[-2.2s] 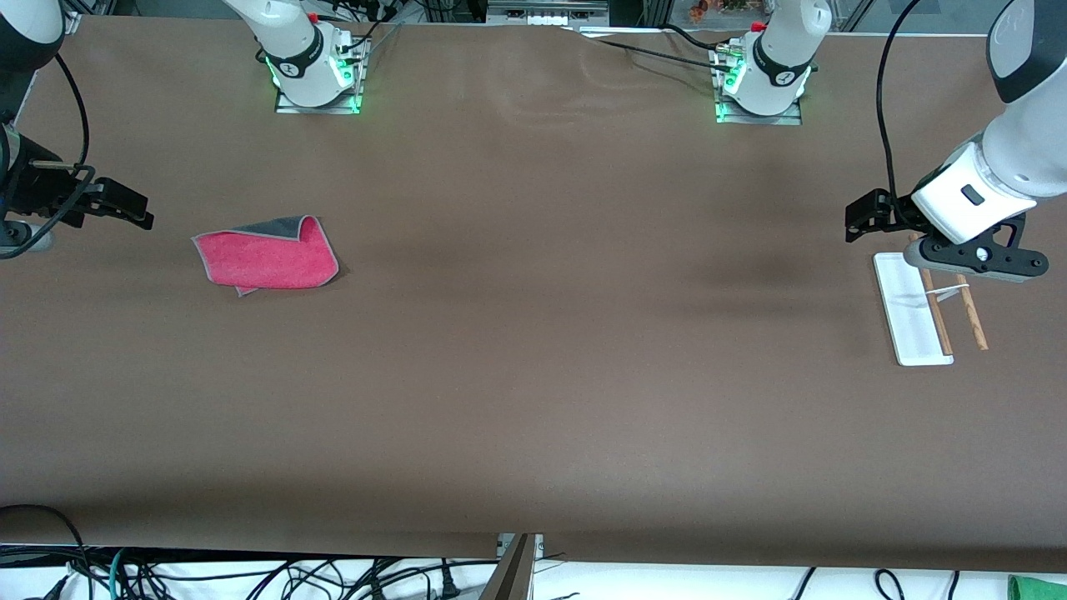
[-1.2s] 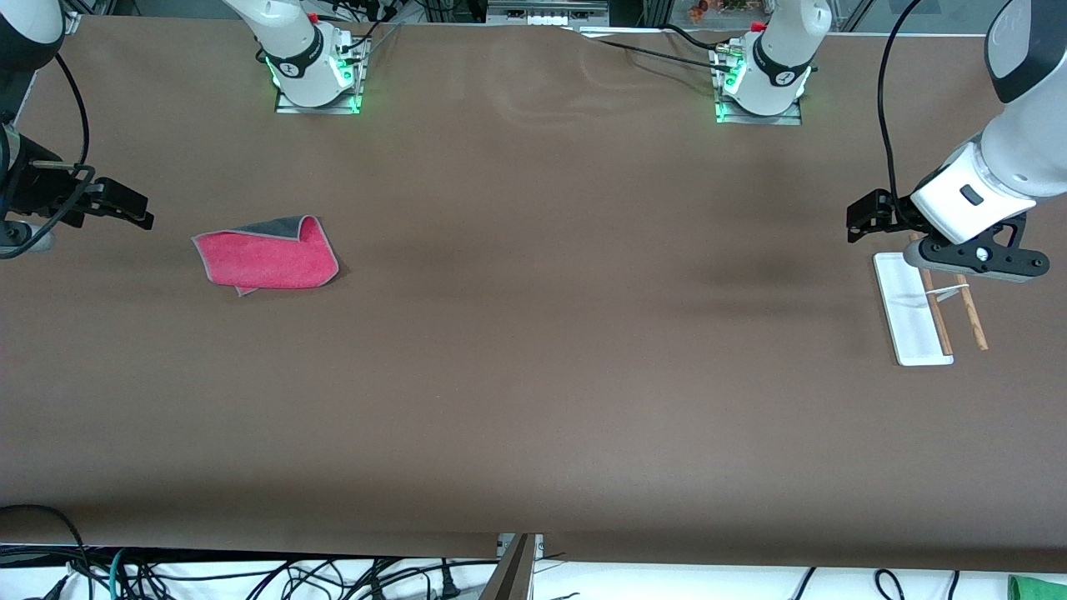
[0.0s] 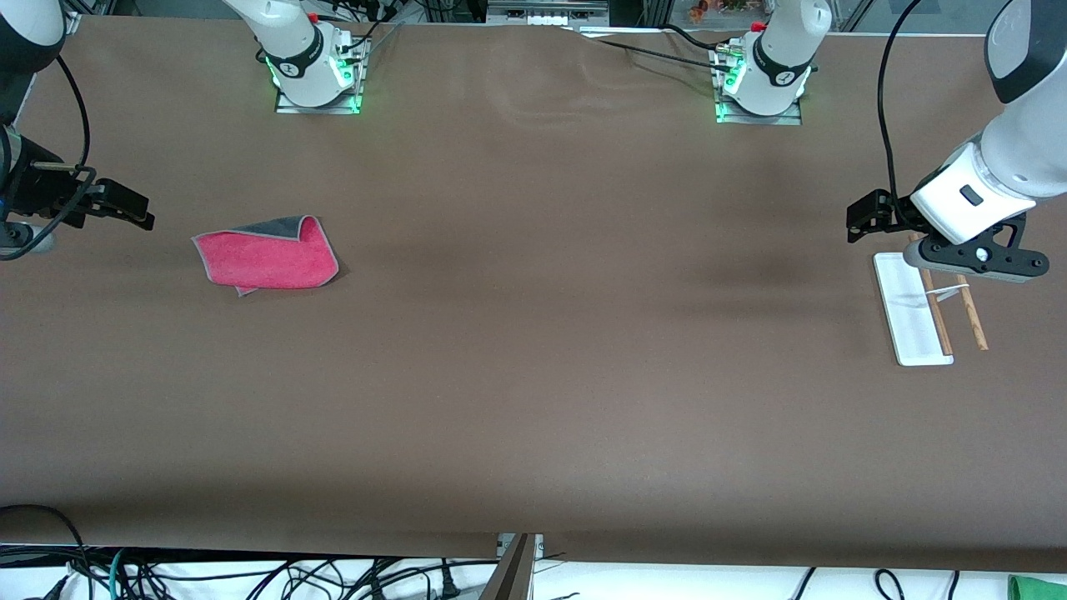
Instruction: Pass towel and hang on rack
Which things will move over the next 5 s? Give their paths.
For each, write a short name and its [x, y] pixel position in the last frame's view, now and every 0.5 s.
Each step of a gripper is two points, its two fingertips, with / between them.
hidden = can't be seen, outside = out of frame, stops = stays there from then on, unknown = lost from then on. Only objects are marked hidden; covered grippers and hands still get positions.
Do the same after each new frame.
robot's right gripper: [85, 222]/[149, 224] [98, 230]/[159, 232] [154, 253]/[209, 254] [221, 257]/[271, 262] [245, 234]/[289, 247] [257, 228]/[296, 251] [267, 226]/[307, 247] [263, 220]/[303, 239] [263, 222]/[303, 239] [273, 227]/[291, 235] [281, 231]/[282, 232]

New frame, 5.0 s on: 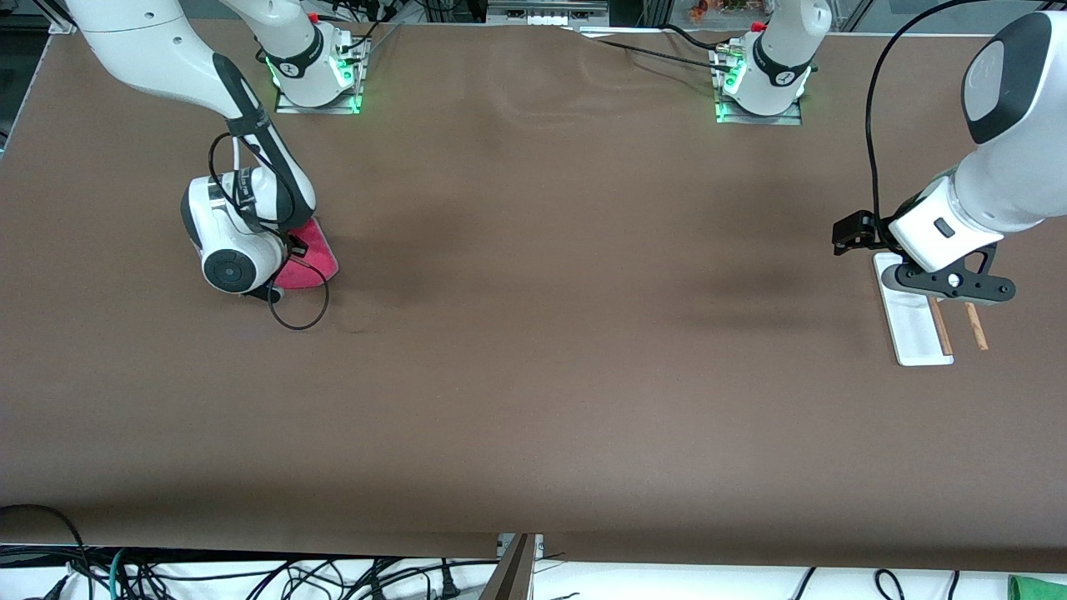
pink and grey towel: [272, 255] [275, 255] [285, 269] [312, 268] [358, 251] [412, 241] [453, 213] [509, 189] [554, 170] [558, 168] [570, 164]
robot's left gripper: [838, 249]/[900, 258] [838, 249]/[900, 259] [823, 262]/[882, 272] [789, 259]/[838, 282] [737, 267]/[763, 299] [688, 265]/[695, 306] [644, 256]/[639, 301] [602, 247]/[590, 286] [581, 211]/[561, 246] [601, 205]/[576, 240] [601, 175]/[567, 210]
robot's right gripper: [281, 231]/[282, 232] [282, 234]/[282, 234] [273, 234]/[273, 235] [273, 223]/[274, 223] [312, 210]/[312, 210] [375, 188]/[375, 188] [440, 168]/[441, 168] [505, 144]/[506, 143] [550, 111]/[551, 111] [560, 108]/[560, 108] [567, 104]/[568, 104]

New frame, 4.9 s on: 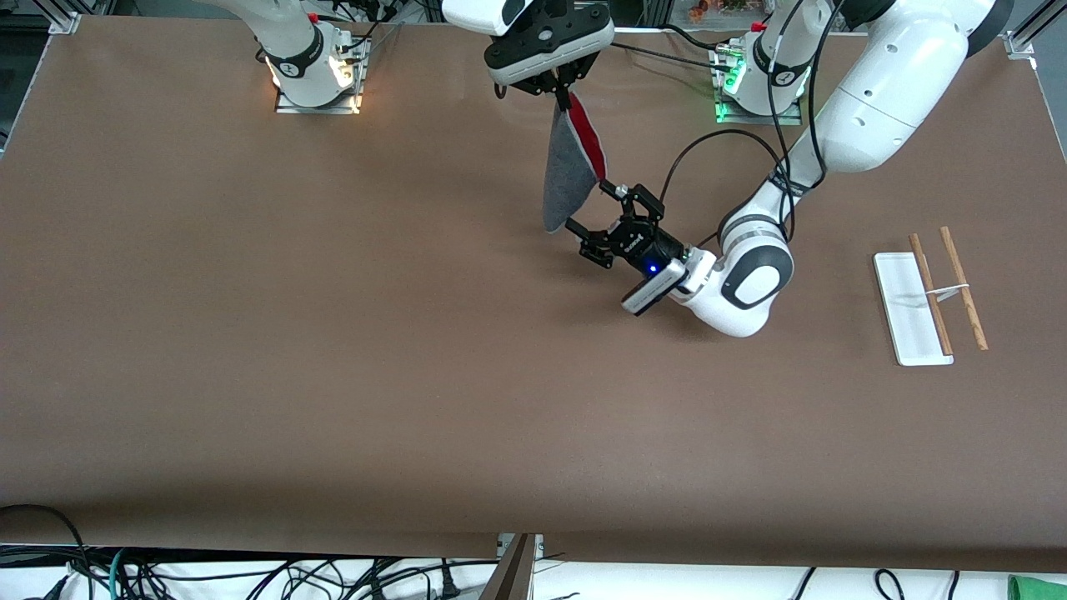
pink and grey towel: [570, 165] [567, 159] [566, 159] [569, 161] [569, 163] [581, 190] [588, 202] [629, 216] [723, 235] [878, 241] [931, 269]
robot's left gripper: [601, 183]/[569, 219] [612, 151]/[572, 183] [625, 143]/[585, 170] [619, 140]/[592, 159] [605, 148]/[603, 150] [605, 151]/[604, 151] [608, 154]/[607, 154] [662, 169]/[662, 170] [765, 189]/[764, 190] [910, 196]/[909, 197] [986, 227]/[986, 228]
robot's right gripper: [565, 106]/[566, 106] [569, 103]/[570, 102] [568, 105]/[568, 105] [566, 107]/[567, 107] [564, 108]/[565, 108] [561, 110]/[566, 108] [522, 121]/[578, 105] [467, 141]/[533, 132] [412, 175]/[479, 174] [373, 210]/[438, 209] [319, 251]/[380, 249]

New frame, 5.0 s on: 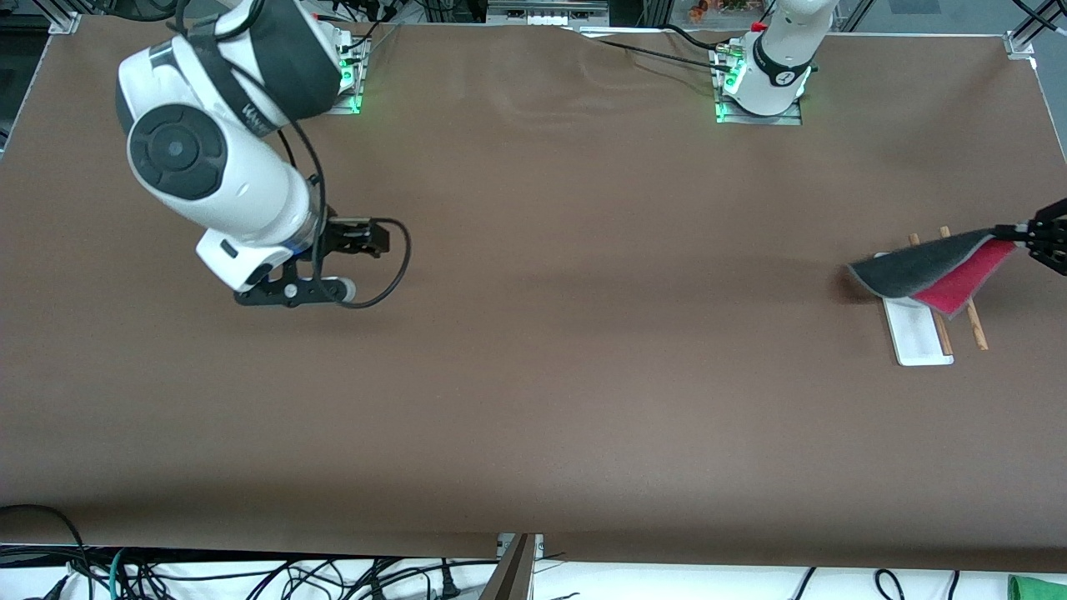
robot's left gripper: [992, 231]/[992, 232] [1038, 253]/[1038, 253] [1030, 259]/[1031, 260] [1023, 265]/[1025, 270] [1038, 251]/[1053, 284] outside [995, 230]/[1037, 278] [927, 238]/[977, 280] [889, 226]/[951, 259] [876, 228]/[944, 246] [865, 233]/[931, 247]
robot's right gripper: [313, 254]/[375, 252] [256, 275]/[314, 277] [170, 232]/[229, 239] [112, 203]/[175, 207] [82, 198]/[144, 204] [83, 204]/[146, 208] [85, 210]/[149, 210] stops

